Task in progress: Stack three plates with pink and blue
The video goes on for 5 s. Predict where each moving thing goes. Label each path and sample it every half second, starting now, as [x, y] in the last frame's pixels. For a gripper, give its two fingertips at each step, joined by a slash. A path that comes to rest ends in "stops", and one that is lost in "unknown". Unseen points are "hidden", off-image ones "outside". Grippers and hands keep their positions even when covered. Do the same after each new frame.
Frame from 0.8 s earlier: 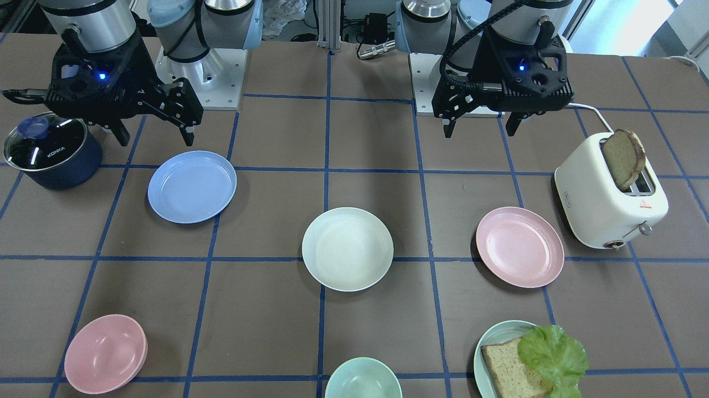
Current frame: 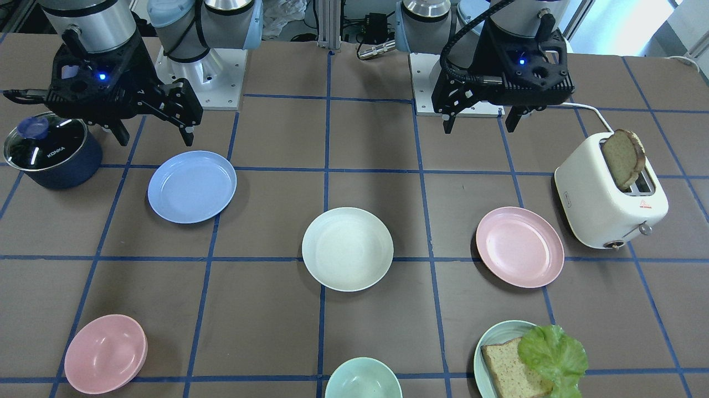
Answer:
blue plate: [192, 187] [192, 187] [192, 187] [192, 187] [192, 187] [192, 187] [192, 188] [193, 188] [193, 189] [180, 190] [167, 192]
pink plate: [520, 247] [520, 247] [520, 247] [520, 247] [520, 247] [519, 246] [504, 243] [489, 240] [473, 237] [423, 238] [373, 240]
robot's left gripper: [506, 129]/[449, 130] [503, 138]/[449, 139] [506, 202]/[458, 205] [502, 238]/[462, 242] [492, 244]/[459, 247] [476, 247]/[469, 247] [478, 246]/[477, 246] [468, 238]/[466, 238] [421, 236]/[419, 237] [349, 237]/[348, 237] [306, 235]/[304, 235]
robot's right gripper: [189, 142]/[131, 142] [188, 142]/[129, 143] [188, 142]/[129, 145] [181, 151]/[123, 153] [143, 184]/[100, 177] [161, 192]/[125, 188] [164, 193]/[133, 191] [164, 189]/[146, 188] [159, 188]/[157, 188] [144, 187]/[142, 187] [118, 190]/[116, 190]

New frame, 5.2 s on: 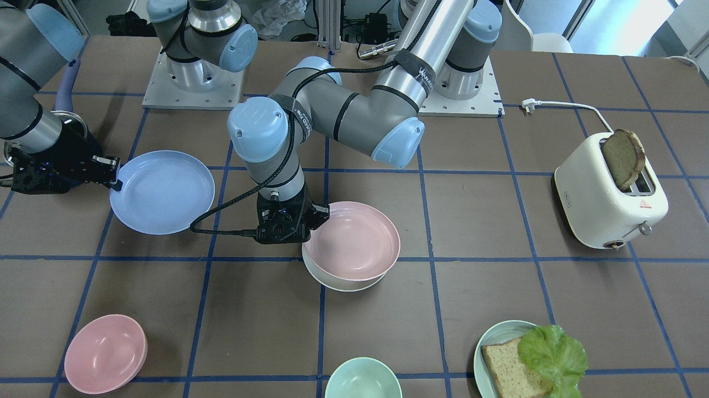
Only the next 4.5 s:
blue plate: [162, 192] [195, 202] [228, 213] [262, 223] [300, 232] [327, 240] [335, 243] [344, 245] stops
robot's left gripper: [312, 233]/[300, 234] [362, 231]/[319, 232] [428, 212]/[376, 212] [466, 168]/[414, 169] [477, 160]/[424, 161] [483, 164]/[430, 165] [490, 167]/[437, 168] stops
robot's right gripper: [113, 194]/[111, 195] [120, 204]/[118, 204] [180, 207]/[177, 207] [252, 216]/[249, 216] [280, 225]/[278, 224] [288, 228]/[283, 227] [299, 240]/[263, 237] [248, 240]/[198, 239] [192, 182]/[133, 186] [168, 143]/[105, 144]

